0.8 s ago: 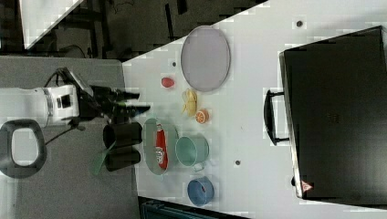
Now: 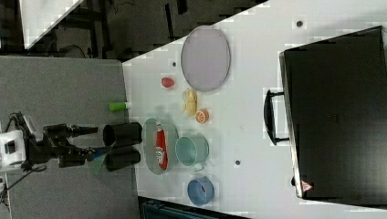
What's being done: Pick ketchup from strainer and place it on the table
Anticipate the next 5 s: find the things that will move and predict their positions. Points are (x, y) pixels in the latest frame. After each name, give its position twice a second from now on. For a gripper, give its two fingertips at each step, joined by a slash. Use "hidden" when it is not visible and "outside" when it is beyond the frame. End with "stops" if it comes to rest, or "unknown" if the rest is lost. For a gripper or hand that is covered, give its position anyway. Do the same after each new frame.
red ketchup bottle: (161, 148) (161, 148) (161, 148) (161, 148) (161, 148) (160, 148) (159, 145) (149, 137) (135, 124) (121, 112) (149, 109)
robot gripper: (98, 129)/(104, 151) (101, 145)/(105, 155) (110, 154)/(114, 158) (130, 154)/(134, 158) (148, 156)/(152, 158) (163, 156)/(166, 158) (161, 153)/(164, 155) (151, 145)/(155, 147) (137, 134)/(141, 137) (123, 123)/(127, 126) (147, 121)/(152, 125)

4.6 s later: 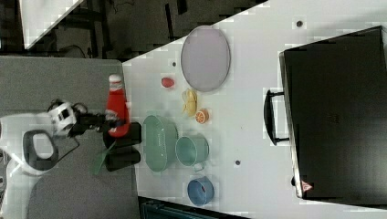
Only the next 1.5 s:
red ketchup bottle: (117, 108) (161, 110) (204, 111) (221, 112)
robot gripper: (119, 120)/(123, 123) (158, 121)/(163, 126) (197, 121)/(204, 129) (214, 121)/(221, 129)

